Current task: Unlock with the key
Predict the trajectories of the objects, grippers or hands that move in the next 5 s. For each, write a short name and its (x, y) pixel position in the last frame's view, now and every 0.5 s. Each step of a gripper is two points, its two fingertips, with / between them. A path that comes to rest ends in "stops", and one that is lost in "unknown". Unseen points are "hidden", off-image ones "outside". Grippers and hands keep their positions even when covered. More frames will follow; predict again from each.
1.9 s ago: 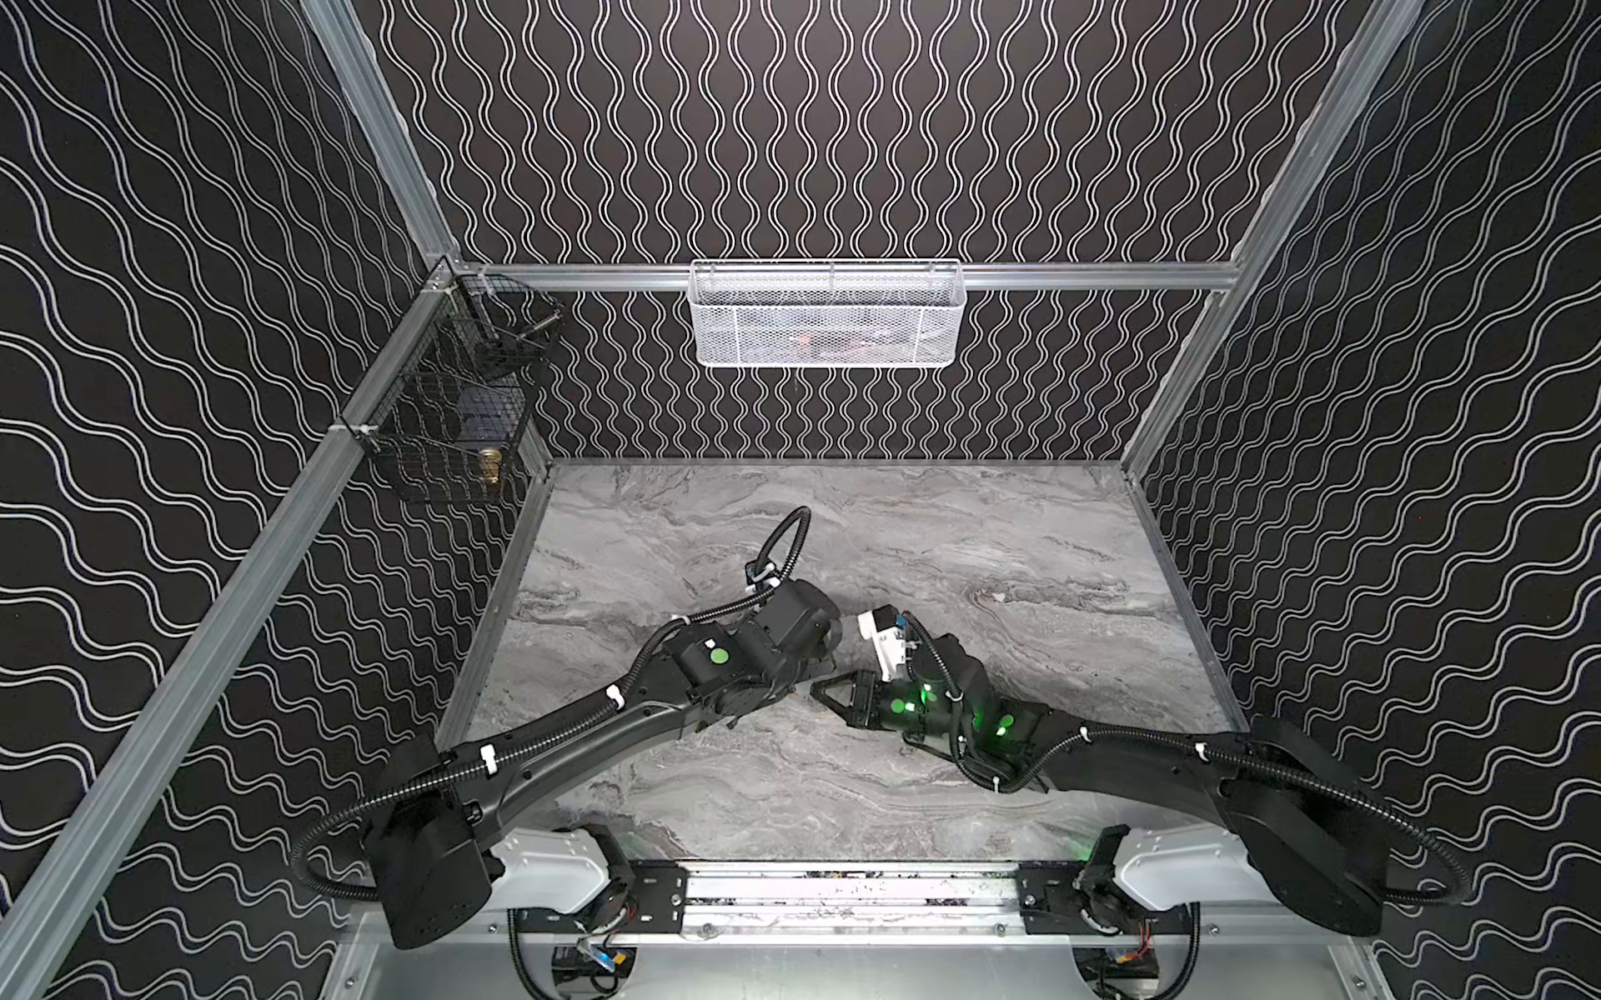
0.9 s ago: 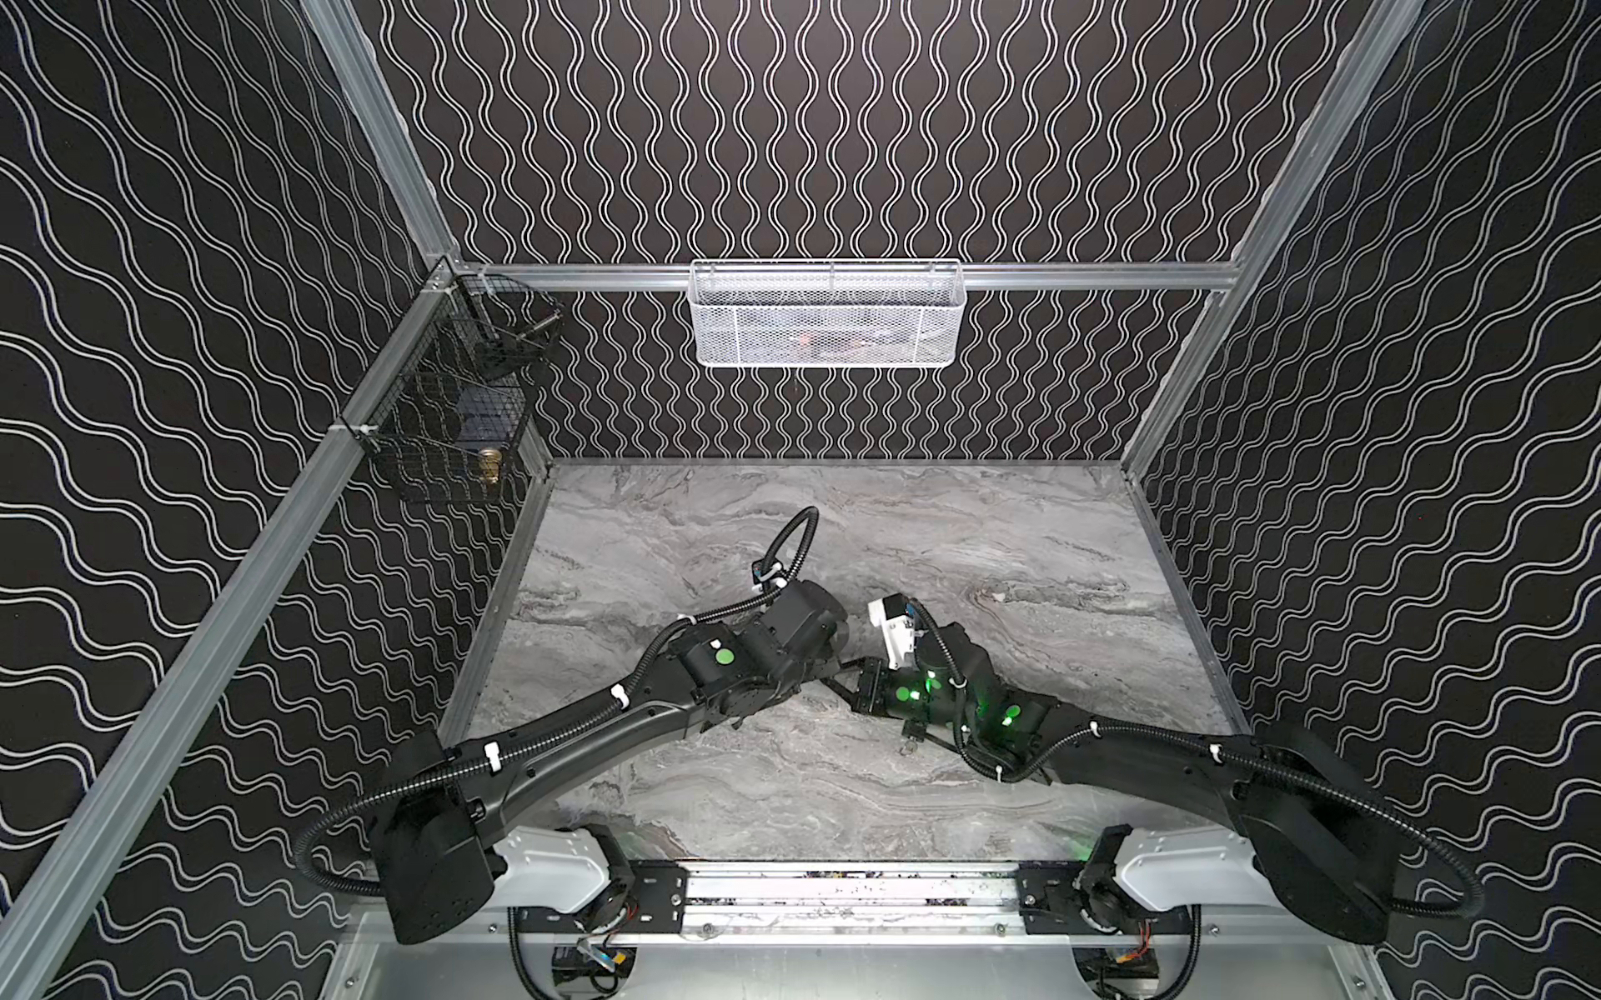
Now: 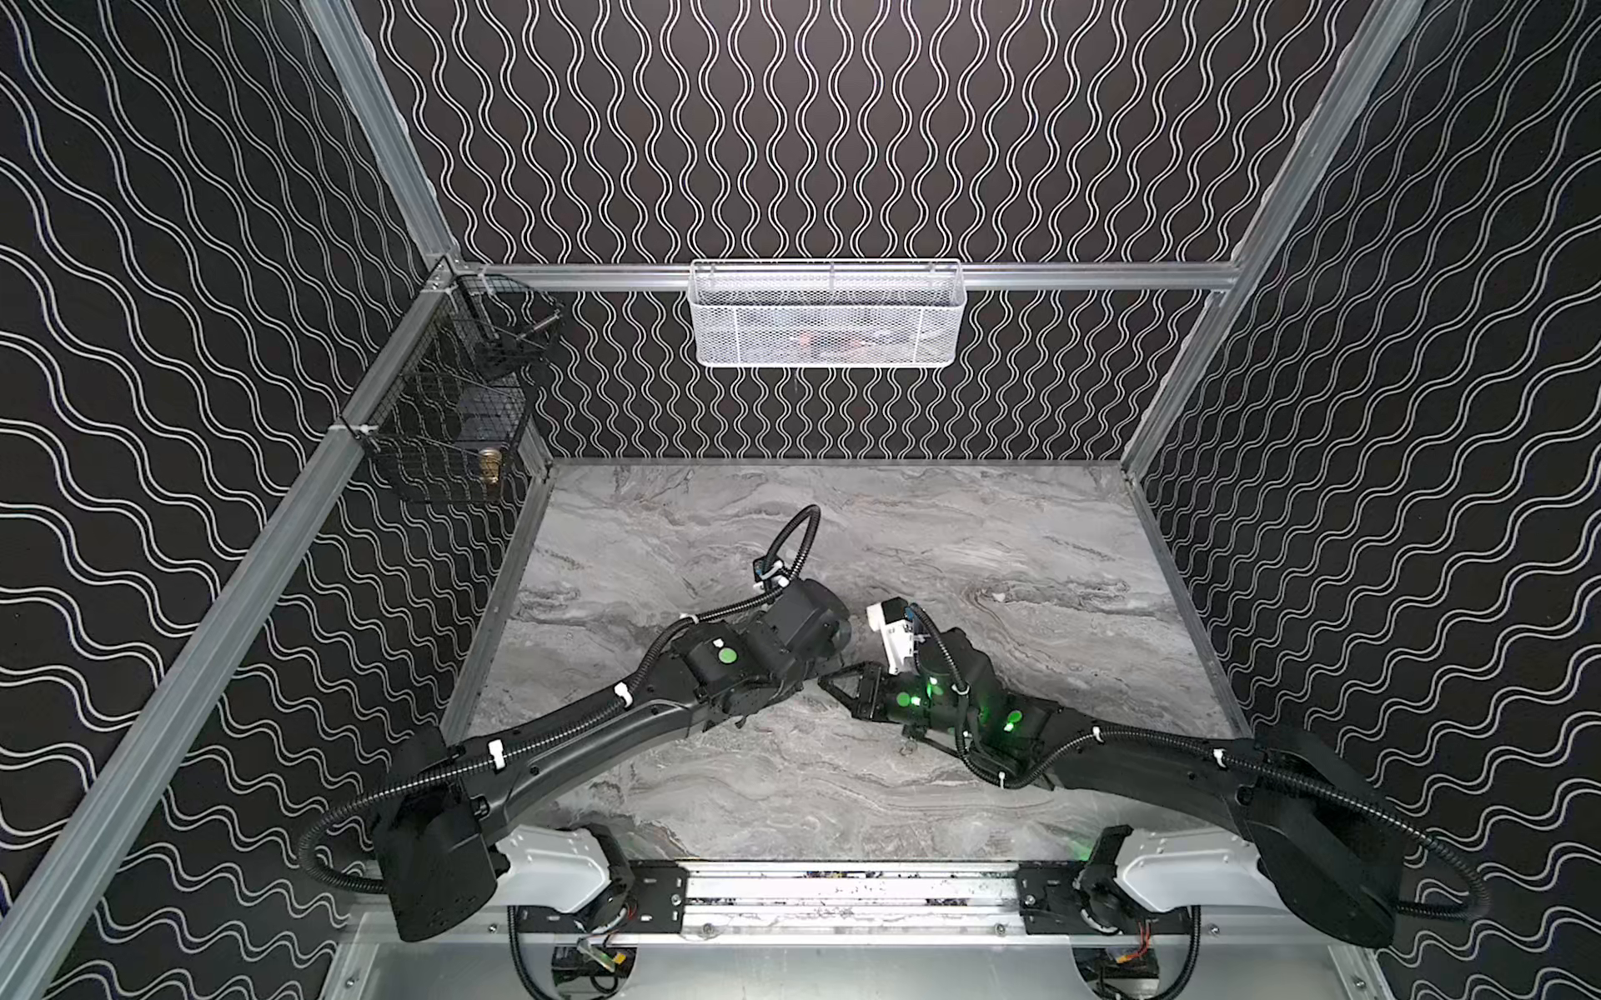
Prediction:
robot's right gripper: (821, 679)/(821, 679) (818, 675)/(819, 675) (826, 668)/(826, 668) (832, 661)/(833, 661) (827, 656)/(828, 656) (839, 664)/(843, 663) (833, 653)/(838, 653) (840, 647)/(848, 648) (837, 645)/(840, 645) stops

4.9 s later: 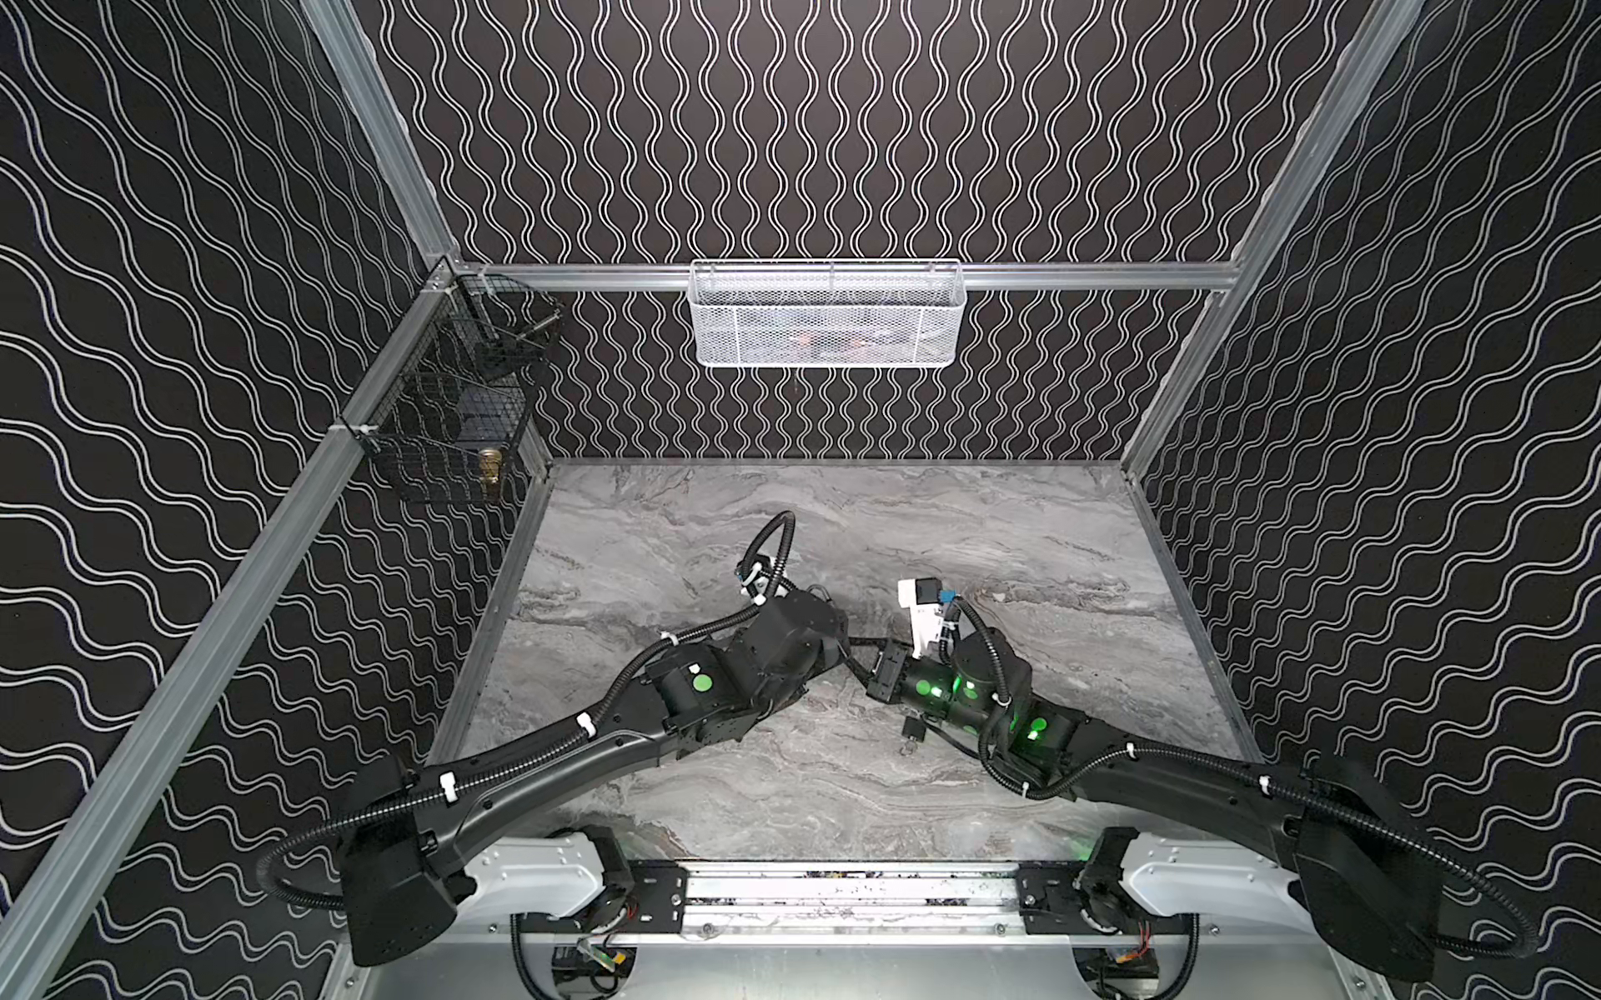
blue padlock: hidden (823, 602) (831, 589) (843, 577) (856, 567) (862, 564) (859, 570) (831, 588) (801, 619) (800, 647) (808, 645)
robot's left gripper: (826, 632)/(846, 619) (826, 625)/(846, 612) (836, 614)/(854, 601) (848, 602)/(863, 588) (862, 595)/(876, 581) (868, 592)/(882, 578) (874, 591)/(889, 579) (827, 609)/(847, 601) (773, 645)/(796, 652) (789, 650)/(810, 665) (795, 645)/(817, 662)
robot's right gripper: (834, 643)/(834, 643) (832, 636)/(832, 636) (837, 624)/(838, 624) (845, 612)/(845, 612) (858, 605)/(858, 606) (861, 604)/(861, 604) (868, 605)/(868, 605) (857, 630)/(865, 629) (869, 628)/(900, 622) (828, 621)/(872, 611) (809, 610)/(856, 597)

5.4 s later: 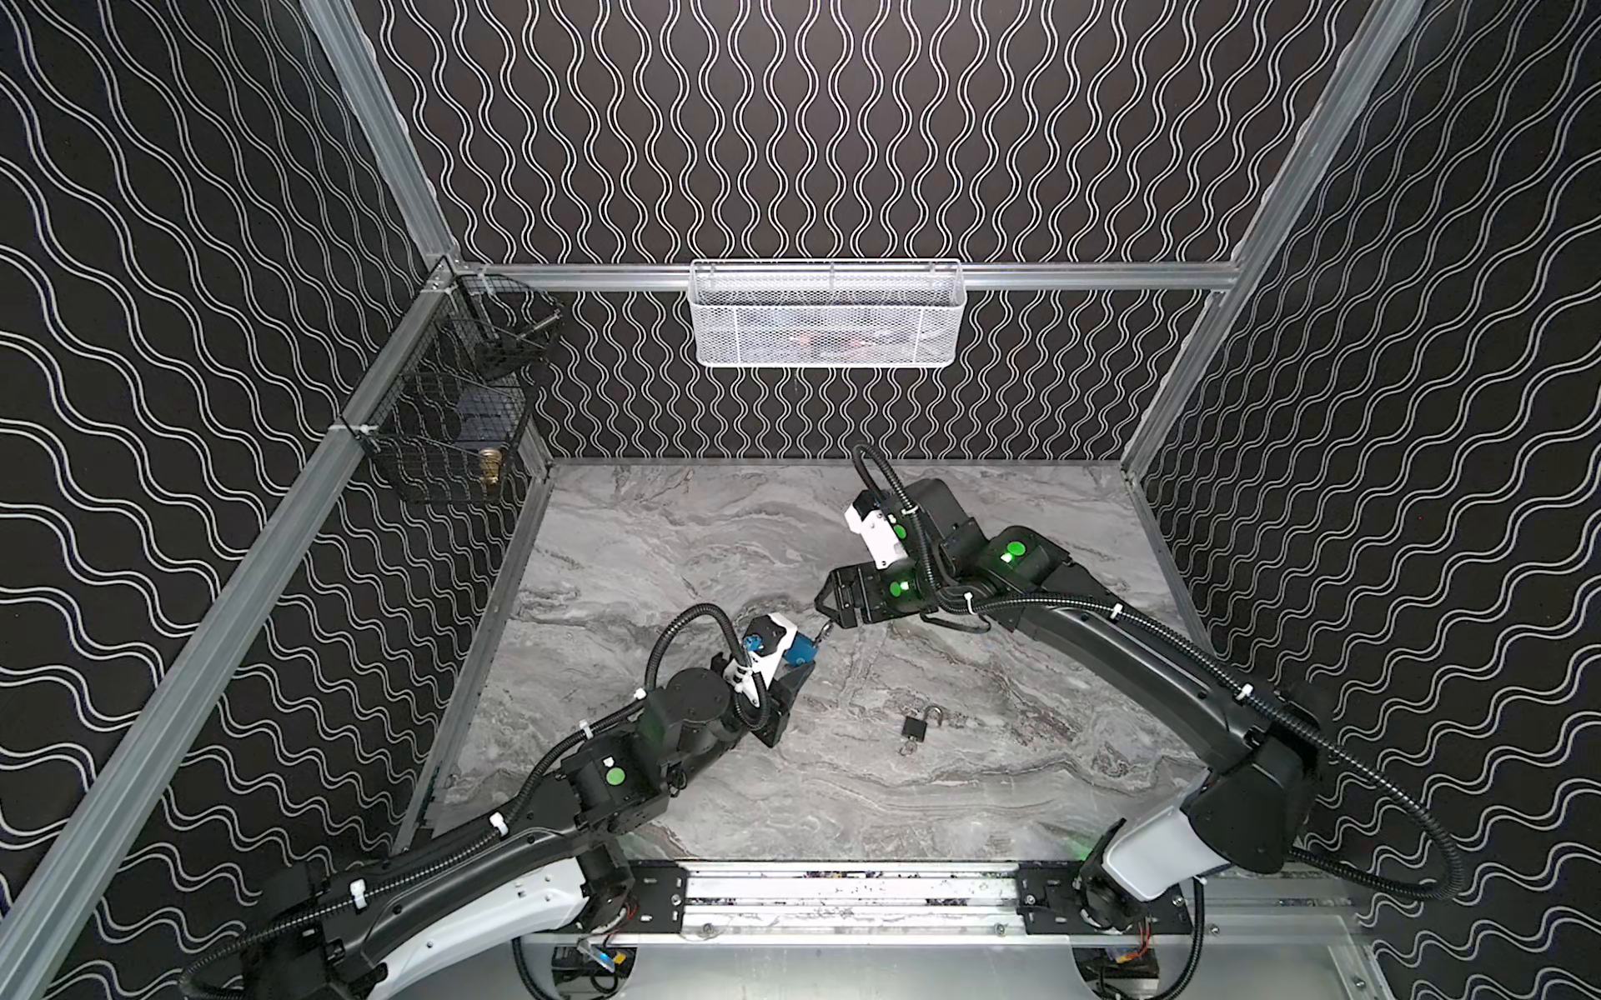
robot's left gripper: (789, 646)/(811, 662) (786, 644)/(808, 659) (790, 639)/(814, 650) (790, 712)/(814, 717) (787, 748)/(811, 752) (786, 759)/(809, 762) (780, 754)/(820, 761) (777, 747)/(832, 757) (778, 745)/(820, 750) (784, 744)/(822, 748) (782, 723)/(829, 729)
robot's right gripper: (817, 606)/(866, 593) (835, 628)/(882, 613) (881, 653)/(929, 646) (900, 687)/(946, 691) (906, 685)/(951, 693) stops

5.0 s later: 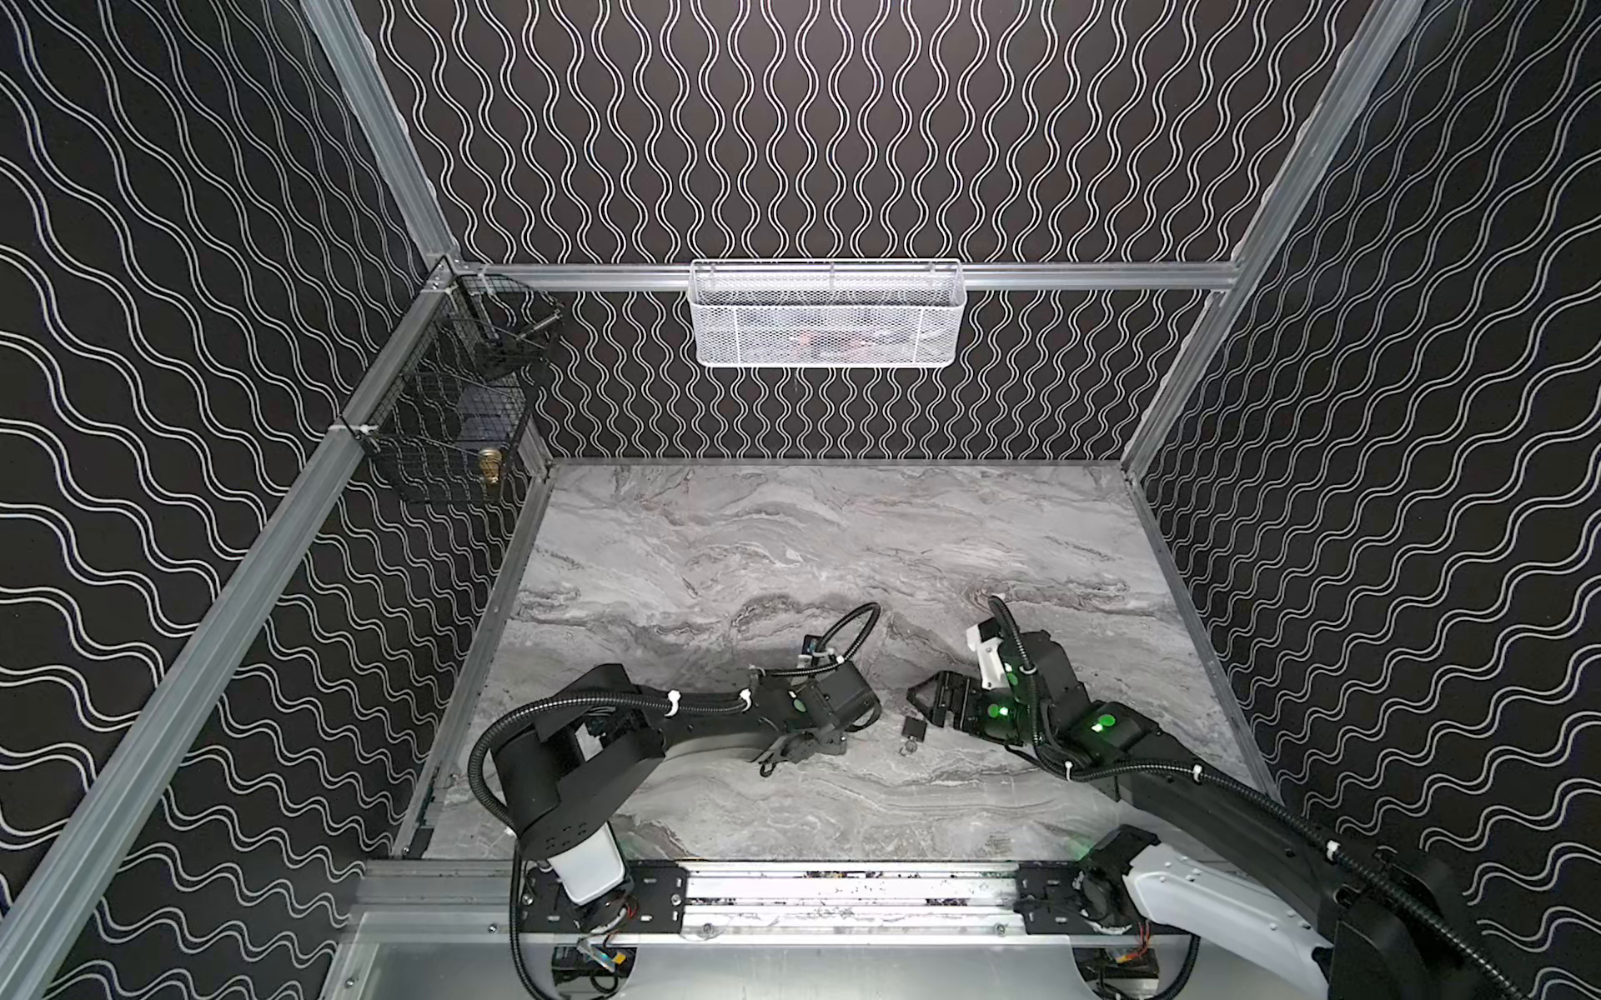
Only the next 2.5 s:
robot's left gripper: (782, 723)/(829, 729) (779, 704)/(843, 713) (584, 643)/(649, 618) (578, 648)/(639, 634) (600, 599)/(661, 593) (604, 602)/(663, 598)
robot's right gripper: (909, 695)/(951, 706) (915, 666)/(959, 674) (1094, 609)/(1156, 649) (1078, 603)/(1137, 631) (1045, 593)/(1105, 605) (1036, 591)/(1095, 598)

